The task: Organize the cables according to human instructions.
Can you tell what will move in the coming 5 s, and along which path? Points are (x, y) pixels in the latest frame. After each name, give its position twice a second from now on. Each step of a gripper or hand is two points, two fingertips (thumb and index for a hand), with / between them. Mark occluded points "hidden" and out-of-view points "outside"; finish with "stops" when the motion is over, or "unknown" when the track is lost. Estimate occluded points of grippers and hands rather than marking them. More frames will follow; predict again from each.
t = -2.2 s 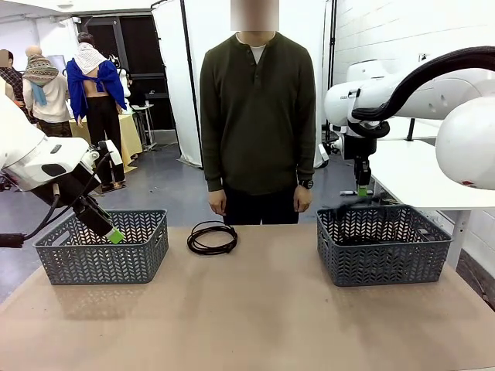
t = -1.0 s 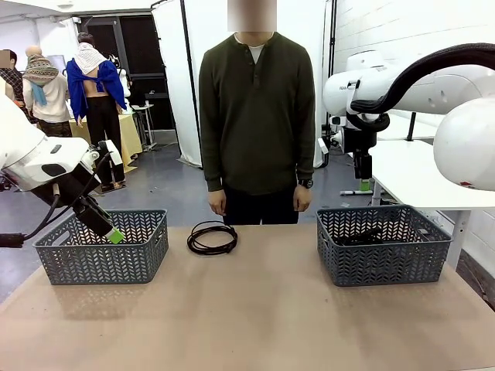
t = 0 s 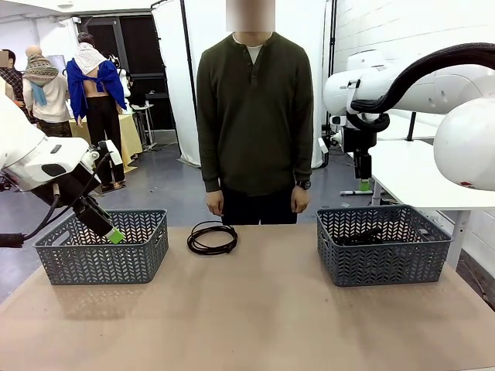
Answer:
hand on the left: (221, 213)/(218, 215) (220, 213)/(217, 215) (220, 213)/(217, 215) (218, 213)/(214, 216) (215, 214)/(212, 218) (213, 214)/(209, 220) (162, 200)/(145, 203) (159, 201)/(145, 209) stops
hand on the right: (293, 210)/(297, 213) (292, 210)/(296, 213) (292, 210)/(296, 212) (293, 209)/(297, 212) (295, 209)/(299, 212) (296, 209)/(300, 212) (302, 208)/(306, 210) (321, 206)/(325, 209) (319, 207)/(323, 209) (316, 207)/(320, 209) (314, 207)/(318, 209)
robot's right gripper: (360, 179)/(364, 190) (344, 170)/(342, 181) (323, 183)/(315, 197) (311, 211)/(302, 231) (307, 218)/(299, 240) stops

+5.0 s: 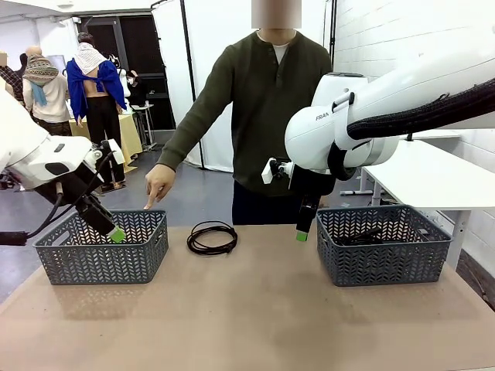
hand on the right: (314, 207)/(318, 209) (306, 208)/(310, 210) (300, 207)/(304, 210) stops
robot's left gripper: (121, 240)/(109, 220) (147, 227)/(137, 209) (174, 223)/(166, 205) (182, 219)/(172, 205) (183, 219)/(174, 205) (182, 219)/(173, 205) (188, 218)/(173, 206) (213, 219)/(193, 212) (224, 219)/(202, 215) stops

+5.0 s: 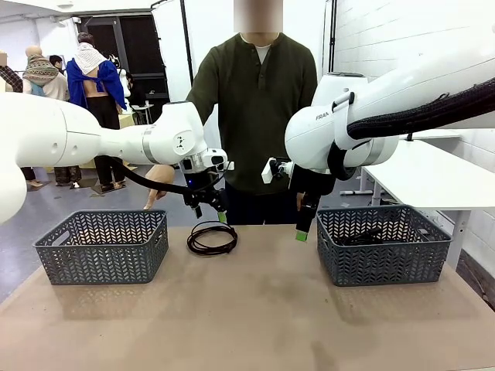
robot's left gripper: (224, 222)/(202, 218) (229, 225)/(204, 223) (238, 231)/(211, 231) (241, 235)/(214, 236) (241, 235)/(214, 236) (241, 235)/(214, 236) (244, 230)/(218, 230) (246, 234)/(219, 234) stops

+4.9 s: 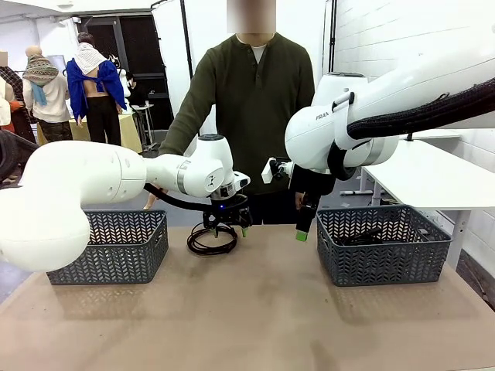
black coiled cable: (212, 239) (212, 239) (212, 239) (212, 239) (212, 239) (212, 239) (210, 239) (207, 240) (206, 233) (203, 222) (193, 207)
hand on the left: (157, 198)/(145, 209) (157, 198)/(145, 209) (157, 198)/(145, 209) (157, 198)/(145, 209) (157, 198)/(145, 209) (157, 198)/(145, 209) (157, 198)/(145, 209) (157, 198)/(145, 209) (158, 198)/(145, 209) (161, 199)/(149, 207) (189, 206)/(183, 209)
robot's left gripper: (246, 236)/(219, 237) (245, 237)/(219, 238) (245, 238)/(219, 239) (245, 241)/(219, 242) (244, 241)/(218, 242) (242, 243)/(218, 243) (237, 243)/(226, 243) (234, 243)/(231, 243) (233, 239)/(230, 240) (233, 222)/(230, 222) (223, 214)/(220, 213)

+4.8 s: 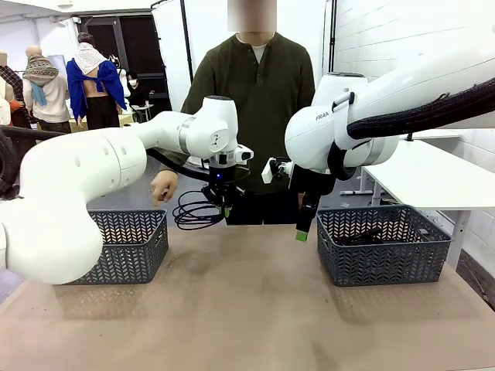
black coiled cable: (199, 212) (189, 200) (173, 181) (159, 171) (145, 169) (125, 177) (111, 189) (113, 190) (112, 189) (112, 189) (109, 188)
hand on the left: (165, 200)/(155, 206) (216, 209)/(213, 212) (220, 209)/(217, 212) stops
robot's left gripper: (228, 217)/(224, 216) (219, 207)/(215, 206) (207, 189)/(203, 188) (191, 179)/(187, 178) (178, 173)/(174, 172) (158, 180)/(153, 179) (142, 188)/(138, 188) (147, 187)/(143, 187) (146, 187)/(142, 187) (146, 187)/(142, 187) (142, 187)/(138, 187)

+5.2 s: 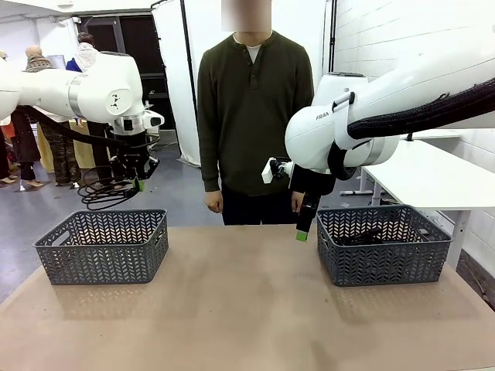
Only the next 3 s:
black coiled cable: (108, 190) (99, 197) (97, 205) (93, 211) (96, 234) (101, 256) (101, 256)
robot's left gripper: (141, 190)/(137, 190) (131, 201)/(127, 200) (130, 210)/(126, 209) (126, 215)/(122, 215) (128, 217)/(119, 216) (135, 212)/(112, 210) (136, 207)/(106, 204)

